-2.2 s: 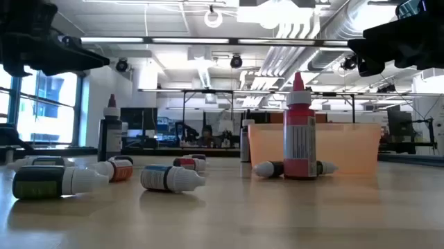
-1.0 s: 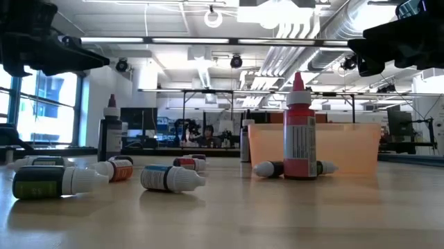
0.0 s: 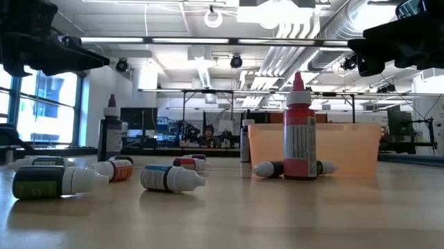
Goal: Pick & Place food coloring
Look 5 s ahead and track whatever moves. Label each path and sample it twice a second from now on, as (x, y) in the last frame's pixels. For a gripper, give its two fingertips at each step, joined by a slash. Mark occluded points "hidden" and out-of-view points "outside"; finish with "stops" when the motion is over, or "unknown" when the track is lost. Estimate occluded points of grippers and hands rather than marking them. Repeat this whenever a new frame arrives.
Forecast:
robot's left gripper: (108, 64)/(101, 66) (108, 64)/(101, 66) (108, 64)/(101, 66) (108, 64)/(101, 66) (108, 64)/(101, 66) (108, 64)/(101, 66) (108, 64)/(101, 66) (108, 64)/(101, 66) (108, 64)/(101, 66) (108, 62)/(102, 67) (88, 27)/(71, 17)
robot's right gripper: (362, 35)/(348, 43) (362, 35)/(348, 43) (362, 35)/(348, 43) (362, 35)/(348, 43) (362, 35)/(348, 43) (362, 35)/(348, 43) (365, 62)/(350, 69) stops

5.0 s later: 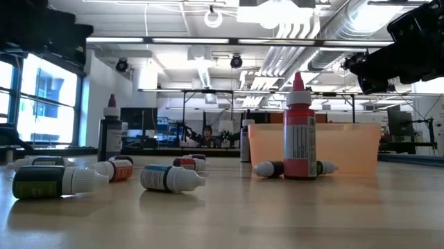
large black food coloring bottle: (248, 138) (248, 138) (248, 138) (248, 138) (248, 138) (248, 138) (248, 138) (248, 138) (248, 138) (247, 133) (243, 124)
robot's left gripper: (88, 27)/(71, 17) (102, 28)/(91, 19) (112, 46)/(108, 40) (100, 35)/(89, 19) (111, 40)/(105, 28) outside outside outside stops
robot's right gripper: (364, 60)/(350, 68) (363, 21)/(348, 33) (352, 16)/(342, 28) (344, 25)/(338, 34) (327, 36)/(325, 41) (263, 61)/(265, 65) (239, 107)/(243, 109) (239, 112)/(242, 114) (239, 115)/(242, 116) (243, 118)/(244, 118) (240, 99)/(241, 100)

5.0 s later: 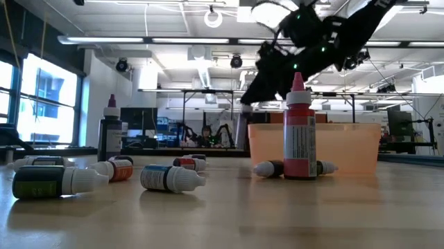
large black food coloring bottle: (243, 124) (259, 68) (260, 115) (261, 135) stops
large red food coloring bottle: (300, 131) (300, 131) (300, 131) (300, 131) (300, 131) (300, 131) (299, 132) (294, 132) (288, 132) (252, 90) (258, 97)
robot's right gripper: (240, 99)/(241, 100) (258, 40)/(258, 41) (257, 93)/(258, 93) (249, 108)/(251, 108) (243, 79)/(246, 80) outside/(276, 3) (286, 75)/(280, 79) (290, 89)/(285, 92) (285, 97)/(284, 98) (254, 47)/(253, 49) (263, 63)/(263, 64)

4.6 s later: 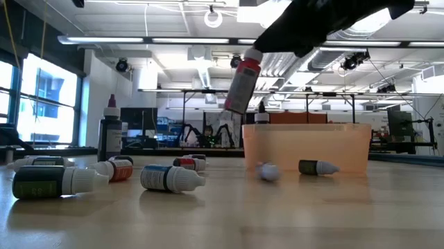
large red food coloring bottle: (244, 79) (261, 101) (258, 117) (256, 134) (253, 137) stops
large purple food coloring bottle: (110, 133) (110, 133) (110, 133) (110, 133) (110, 133) (110, 133) (110, 133) (110, 133) (110, 133) (114, 132) (121, 125)
orange plastic bin: (307, 148) (307, 148) (301, 148) (295, 147) stops
small navy dropper bottle: (267, 171) (274, 170) (276, 170) stops
robot's left gripper: outside outside outside outside outside (117, 10)/(115, 3) (116, 61)/(115, 59) (119, 90)/(120, 89) (117, 100)/(118, 99) (119, 99)/(119, 99) (135, 68)/(135, 68)
robot's right gripper: (253, 45)/(253, 47) (266, 69)/(266, 70) (271, 91)/(272, 92) (256, 105)/(257, 105) (243, 89)/(245, 91) (235, 29)/(236, 35) (236, 25)/(237, 32) stops

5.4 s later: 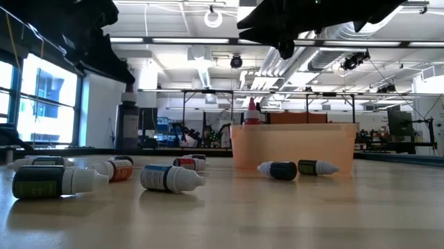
large red food coloring bottle: (252, 137) (252, 137) (252, 137) (252, 137) (252, 137) (252, 137) (252, 137) (248, 137) (244, 137) stops
large purple food coloring bottle: (128, 118) (126, 131) (124, 133) (127, 133) (150, 110) (188, 80) (232, 89) (236, 100) (238, 114) (232, 136) (230, 136)
orange plastic bin: (293, 147) (293, 147) (293, 147) (293, 147) (293, 147) (293, 147) (293, 147) (287, 147) (281, 146) (275, 146) (275, 146)
robot's left gripper: (134, 80)/(134, 80) (133, 98)/(134, 97) (131, 102)/(134, 101) (137, 108)/(139, 108) (141, 105)/(142, 105) (190, 49)/(191, 47) (240, 62)/(241, 61) (257, 68)/(258, 67) (253, 89)/(254, 88) (242, 110)/(246, 111) (229, 80)/(233, 78)
robot's right gripper: (236, 26)/(238, 34) (261, 26)/(262, 34) (261, 27)/(262, 35) (261, 28)/(262, 36) (261, 28)/(262, 36) (270, 33)/(271, 41) (281, 37)/(283, 44) stops

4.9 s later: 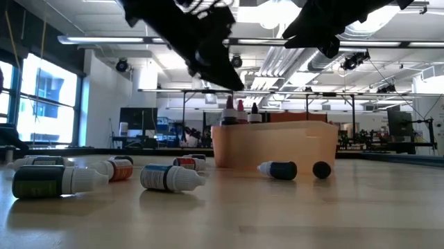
large blue food coloring bottle: hidden hidden hidden hidden hidden hidden hidden hidden hidden (130, 88) (216, 59)
robot's left gripper: (239, 90)/(243, 89) (133, 47)/(125, 37) outside outside outside outside outside outside outside (146, 34)/(145, 31) (224, 36)/(224, 33)
robot's right gripper: (282, 38)/(283, 45) (281, 45)/(283, 52) (278, 53)/(280, 59) (277, 58)/(279, 64) (271, 51)/(274, 57) (271, 49)/(273, 56) (271, 49)/(273, 56) (271, 49)/(273, 56) (271, 49)/(273, 56) (271, 52)/(275, 58) (276, 58)/(279, 64)

